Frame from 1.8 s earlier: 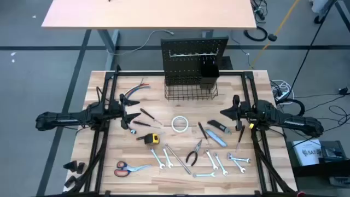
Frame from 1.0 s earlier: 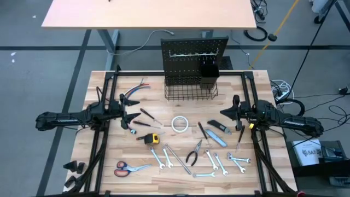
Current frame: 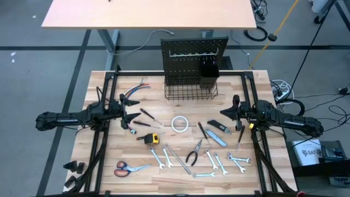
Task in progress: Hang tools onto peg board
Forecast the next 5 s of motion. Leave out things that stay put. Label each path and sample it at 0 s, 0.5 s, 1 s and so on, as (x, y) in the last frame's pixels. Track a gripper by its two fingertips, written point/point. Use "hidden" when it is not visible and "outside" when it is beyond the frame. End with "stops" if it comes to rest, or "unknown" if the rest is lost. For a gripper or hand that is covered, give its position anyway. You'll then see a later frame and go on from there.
robot's left gripper: (140, 103)/(141, 114) (140, 103)/(141, 114) (140, 103)/(141, 114) (140, 103)/(141, 114) (140, 103)/(141, 114) (140, 103)/(141, 114) (138, 98)/(140, 109) (135, 98)/(135, 110) (148, 99)/(149, 111) (149, 113)/(145, 125) (149, 113)/(145, 125)
robot's right gripper: (220, 112)/(220, 112) (220, 112)/(220, 112) (220, 112)/(220, 112) (220, 112)/(220, 112) (220, 112)/(220, 112) (220, 112)/(220, 112) (220, 112)/(220, 112) (222, 105)/(222, 105) (219, 102)/(219, 102) (197, 113)/(197, 113) (194, 118)/(194, 118)

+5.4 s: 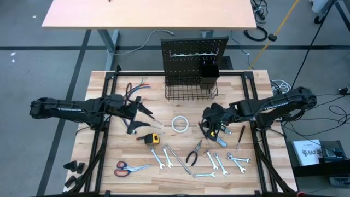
robot's left gripper: (153, 114)/(151, 125) (154, 124)/(154, 124) (154, 120)/(154, 120) (156, 103)/(156, 104) (154, 92)/(154, 93) (153, 89)/(153, 90) (148, 91)/(148, 92) (150, 100)/(150, 100) (154, 104)/(154, 105) stops
robot's right gripper: (202, 127)/(202, 127) (217, 131)/(219, 128) (216, 130)/(220, 123) (214, 129)/(217, 122) (215, 133)/(218, 126) (216, 137)/(219, 130) (233, 158)/(235, 152) (236, 160)/(238, 153) (238, 160)/(239, 153) (243, 162)/(243, 155) (241, 160)/(241, 158)

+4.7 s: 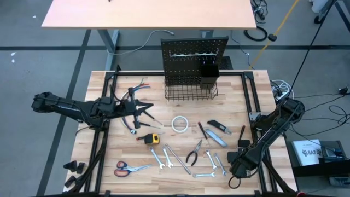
silver combination wrench: hidden hidden hidden (212, 123) (212, 86) (211, 67) (211, 68) (211, 69) (211, 70) hidden hidden
robot's left gripper: (154, 104)/(154, 104) (154, 103)/(154, 103) (153, 105)/(153, 106) (152, 114)/(152, 115) (153, 104)/(153, 105) stops
robot's right gripper: (243, 163)/(243, 157) (241, 159)/(241, 158) (236, 156)/(236, 155) (212, 119)/(212, 118) (209, 84)/(210, 84) (209, 69)/(210, 68) (210, 68)/(211, 68) (210, 69)/(212, 68) (209, 70)/(213, 68) (205, 75)/(211, 70) (199, 114)/(201, 108)

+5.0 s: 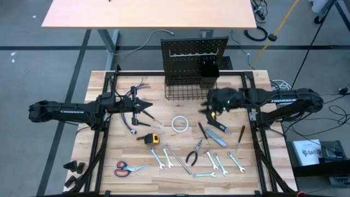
robot's left gripper: (153, 104)/(153, 104) (153, 113)/(153, 114) (153, 124)/(152, 130) (165, 145)/(160, 151) (170, 145)/(166, 152) (178, 143)/(176, 151) stops
robot's right gripper: (199, 114)/(201, 108) (210, 146)/(212, 141) (217, 164)/(220, 158) (230, 165)/(234, 159) (230, 160)/(233, 154) (229, 159)/(233, 153) (229, 157)/(232, 152) (230, 156)/(231, 155) (224, 153)/(224, 153) (217, 153)/(217, 153) (217, 156)/(217, 156)

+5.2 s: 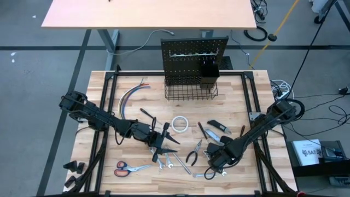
silver combination wrench: (220, 164) hidden hidden hidden hidden hidden (212, 100) (209, 76) hidden hidden hidden
robot's left gripper: (180, 144)/(178, 152) (180, 144)/(178, 152) (180, 144)/(177, 152) (180, 145)/(177, 152) (180, 145)/(177, 152) (173, 141)/(171, 149) (165, 133)/(163, 141) stops
robot's right gripper: (217, 156)/(217, 156) (218, 160)/(220, 155) (222, 159)/(223, 154) (223, 160)/(224, 155) (225, 155)/(225, 155) (211, 139)/(211, 139) (218, 89)/(218, 89) (208, 71)/(208, 71) (209, 67)/(209, 67) (208, 68)/(210, 67) (208, 71)/(212, 69)

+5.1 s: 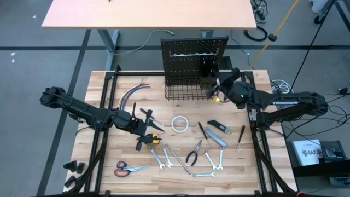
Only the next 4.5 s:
robot's left gripper: (165, 131)/(162, 139) (165, 143)/(161, 150) (167, 150)/(164, 157) (169, 149)/(166, 155) stops
robot's right gripper: (207, 76)/(211, 73) (199, 129)/(200, 125) (187, 149)/(187, 145) (197, 152)/(198, 149) (220, 154)/(222, 151) (218, 155)/(224, 152) (219, 156)/(224, 154) (220, 156)/(220, 155) (211, 152)/(211, 152) (208, 154)/(208, 154)

